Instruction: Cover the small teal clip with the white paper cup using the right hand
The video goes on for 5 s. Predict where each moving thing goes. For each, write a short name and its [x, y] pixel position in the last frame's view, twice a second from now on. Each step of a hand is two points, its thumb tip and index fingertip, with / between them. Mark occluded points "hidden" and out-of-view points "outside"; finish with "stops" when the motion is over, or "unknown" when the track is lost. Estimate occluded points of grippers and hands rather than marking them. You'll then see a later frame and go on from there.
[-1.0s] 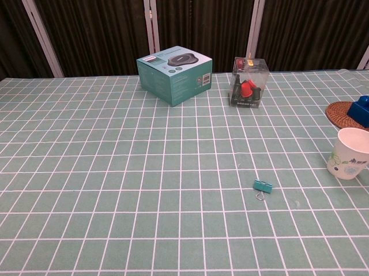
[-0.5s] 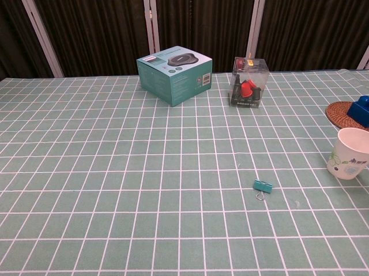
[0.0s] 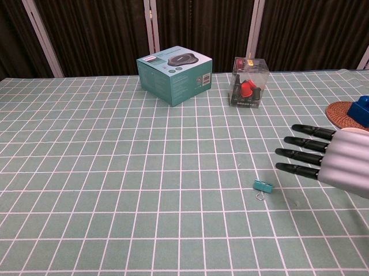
white paper cup: [351, 154] [351, 154] [351, 151] [353, 150] [351, 146] [331, 140] [300, 145] [298, 157] [299, 160] stops
right robot hand: [343, 181]/[276, 166] [349, 168]/[285, 153] [356, 165]/[304, 150] [357, 162]/[317, 148] [356, 160]/[321, 144] [339, 151]/[304, 131] [303, 159]/[275, 136] [308, 171]/[266, 128] [321, 177]/[261, 136] [315, 181]/[250, 154] [304, 172]/[256, 155]

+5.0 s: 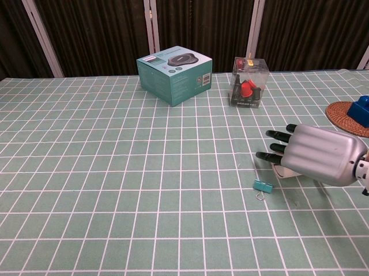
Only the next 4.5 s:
white paper cup: [299, 160] [294, 158] [282, 147] [264, 145] [251, 162] [256, 163] [257, 173] [265, 177] [274, 179] [274, 179]
right robot hand: [304, 172]/[256, 155] [299, 170]/[256, 150] [287, 166]/[248, 130] [261, 164]/[239, 119] [249, 181]/[224, 135] [254, 183]/[231, 138] [265, 199]/[235, 143] [274, 206]/[242, 140] [309, 182]/[274, 110] [349, 153]/[311, 75]

